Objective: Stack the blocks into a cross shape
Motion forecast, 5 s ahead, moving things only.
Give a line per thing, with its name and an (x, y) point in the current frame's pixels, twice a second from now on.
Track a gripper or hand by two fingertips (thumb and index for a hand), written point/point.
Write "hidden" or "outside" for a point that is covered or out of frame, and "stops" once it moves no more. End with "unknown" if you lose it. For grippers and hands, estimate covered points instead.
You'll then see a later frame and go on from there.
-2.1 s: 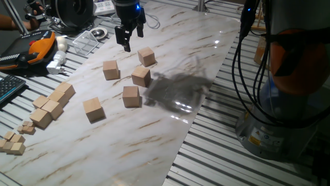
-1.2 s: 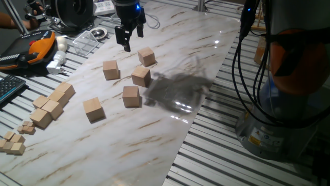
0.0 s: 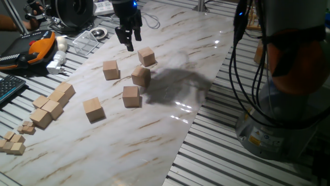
operator's hand: (35, 9)/(41, 8) (34, 9)/(40, 8) (34, 9)/(40, 8) (34, 9)/(40, 8) (33, 8)/(39, 7) (31, 3)/(37, 2) (25, 2)/(32, 2) outside outside outside (20, 2)/(27, 2)
gripper: (131, 50)/(138, 40) (134, 48)/(137, 44) (136, 46)/(136, 46) (136, 46)/(136, 46) (136, 46)/(136, 46) (135, 46)/(135, 46) (135, 46)/(135, 46) (135, 46)/(135, 46) (132, 51)/(132, 51) (127, 66)/(127, 66) (120, 79)/(120, 79)

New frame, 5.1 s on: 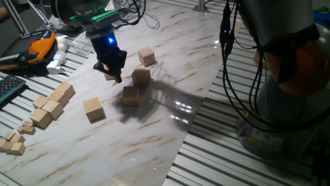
darker wooden cube: (131, 97) (131, 97) (131, 97) (131, 97) (131, 97) (131, 97) (132, 95) (134, 90) (136, 86) (137, 83) (138, 82)
operator's hand: (20, 2)/(27, 2) (19, 3)/(26, 2) (20, 4)/(28, 3) (22, 6)/(29, 5) (24, 6)/(31, 5) (26, 6)/(33, 5) (28, 5)/(34, 4) (30, 4)/(37, 3) (32, 3)/(38, 3) stops
gripper: (119, 81)/(119, 81) (118, 88)/(118, 88) (119, 96)/(119, 96) (122, 99)/(122, 99) (125, 98)/(125, 98) (126, 100)/(126, 100) (128, 97)/(128, 97) (131, 91)/(131, 91) (134, 89)/(134, 89) (136, 84)/(136, 84) (137, 81)/(137, 81)

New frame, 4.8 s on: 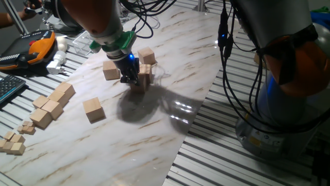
darker wooden cube: (138, 82) (138, 81) (138, 81) (139, 80) (140, 78) (141, 75) stops
light wooden cube: (144, 73) (145, 72) (145, 72) (145, 71) (146, 69) (147, 67) stops
gripper: (137, 83)/(137, 83) (137, 82)/(137, 82) (137, 84)/(137, 84) (138, 83)/(138, 83) (138, 80)/(138, 80) (139, 76)/(139, 76) (134, 73)/(134, 73) (134, 56)/(134, 56) (131, 58)/(131, 58) stops

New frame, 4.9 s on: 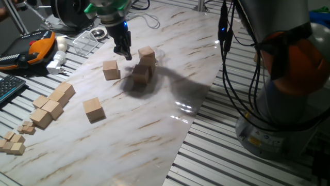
operator's hand: outside outside outside (23, 4)/(30, 4) (24, 5)/(31, 5) (26, 7)/(33, 7) stops
gripper: (129, 59)/(129, 59) (129, 59)/(129, 59) (132, 59)/(132, 59) (141, 62)/(141, 62) (142, 65)/(142, 65) (145, 69)/(145, 69) (147, 70)/(147, 70) (148, 71)/(148, 71) (149, 72)/(149, 72) (148, 72)/(148, 72) (143, 72)/(143, 72)

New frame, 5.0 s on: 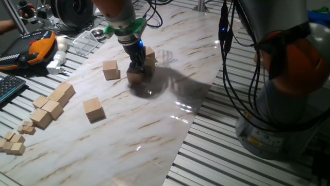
light wooden cube: (147, 66) (147, 66) (147, 66) (147, 66) (146, 66) (142, 66) (139, 65) stops
operator's hand: (27, 9)/(34, 9) (25, 9)/(32, 9) (27, 8)/(35, 8) (30, 7)/(38, 7) (34, 7)/(41, 7) (31, 7)/(39, 7) (30, 7)/(37, 7) (30, 7)/(37, 7) (32, 4)/(39, 4) (35, 2)/(42, 3) (36, 2)/(43, 3)
gripper: (143, 72)/(143, 72) (139, 71)/(139, 71) (144, 71)/(144, 71) (151, 67)/(151, 67) (155, 66)/(155, 66) (151, 64)/(151, 64) (146, 66)/(146, 66) (147, 63)/(147, 63) (150, 55)/(150, 55) (154, 51)/(154, 51) (155, 49)/(155, 49)

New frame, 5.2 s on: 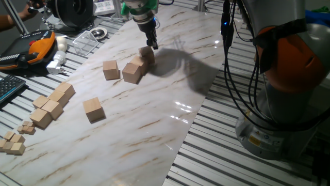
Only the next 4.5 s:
gripper: (155, 48)/(155, 48) (155, 52)/(155, 52) (153, 55)/(153, 55) (153, 57)/(153, 57) (153, 56)/(153, 56) (153, 54)/(153, 54) (153, 54)/(153, 54) (150, 55)/(150, 55) (151, 52)/(151, 52) (151, 44)/(151, 44)

